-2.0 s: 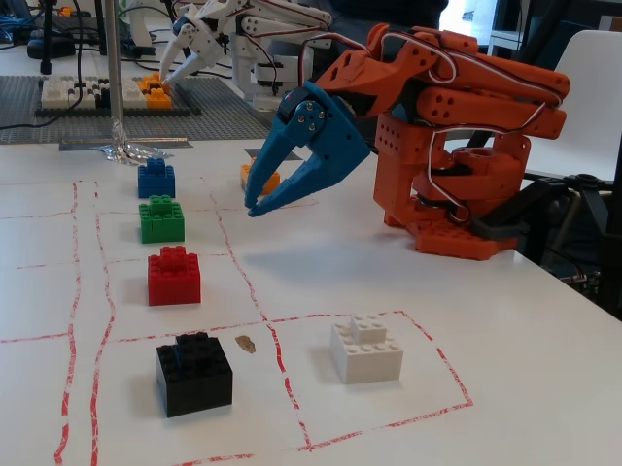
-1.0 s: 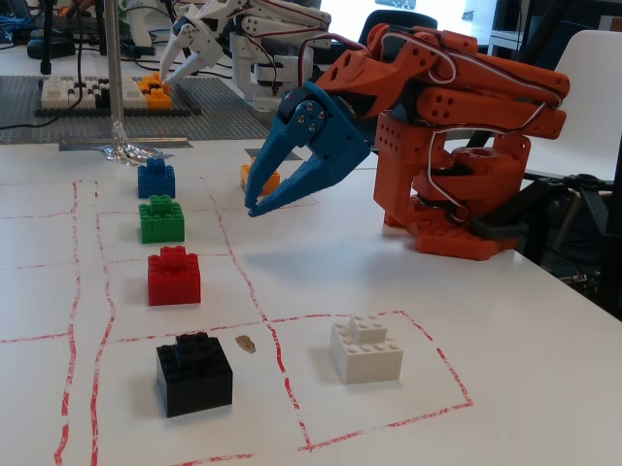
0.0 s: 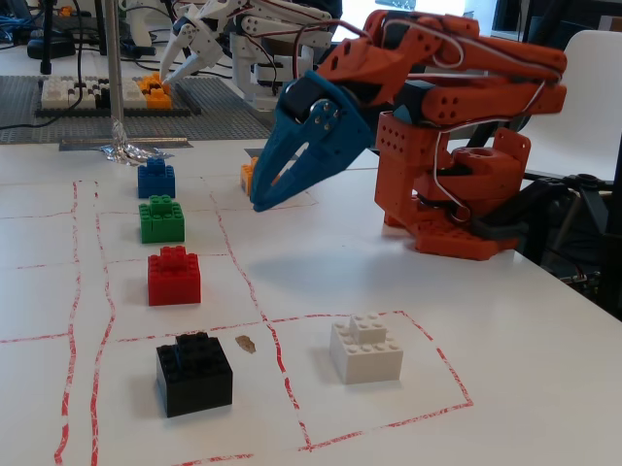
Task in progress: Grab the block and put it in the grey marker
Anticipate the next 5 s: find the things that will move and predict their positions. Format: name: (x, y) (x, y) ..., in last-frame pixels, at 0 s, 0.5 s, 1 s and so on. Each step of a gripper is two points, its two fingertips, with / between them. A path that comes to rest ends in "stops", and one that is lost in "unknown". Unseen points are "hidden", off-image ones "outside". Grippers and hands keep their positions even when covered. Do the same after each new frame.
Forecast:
black block: (194, 375) (194, 375) (194, 375) (194, 375) (194, 375) (194, 373) (195, 349) (219, 256) (238, 137) (260, 74) (266, 79)
blue gripper: (254, 202)/(257, 211) (235, 146)/(238, 149) (222, 223)/(222, 216) (217, 307)/(209, 273) (217, 373)/(198, 323) (209, 410)/(189, 356) (188, 390)/(183, 345) (204, 293)/(223, 257) (207, 166)/(251, 146) (232, 94)/(279, 83) (243, 93)/(283, 88)

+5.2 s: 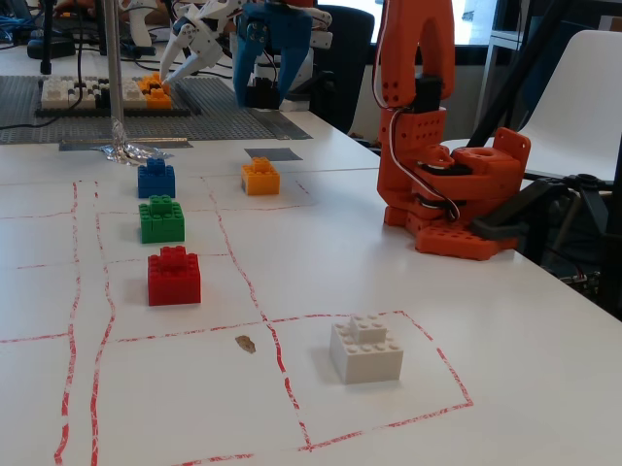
black block: (262, 94) (267, 126) (267, 136) (266, 142) stops
blue gripper: (241, 106)/(278, 104) (247, 137)/(282, 135) (245, 144)/(282, 142) (245, 140)/(287, 140) (249, 119)/(301, 124) (287, 72)/(315, 74) (284, 80)/(289, 84) (270, 129)/(273, 135) (255, 178)/(258, 187) (247, 207)/(249, 217) (246, 206)/(248, 216)

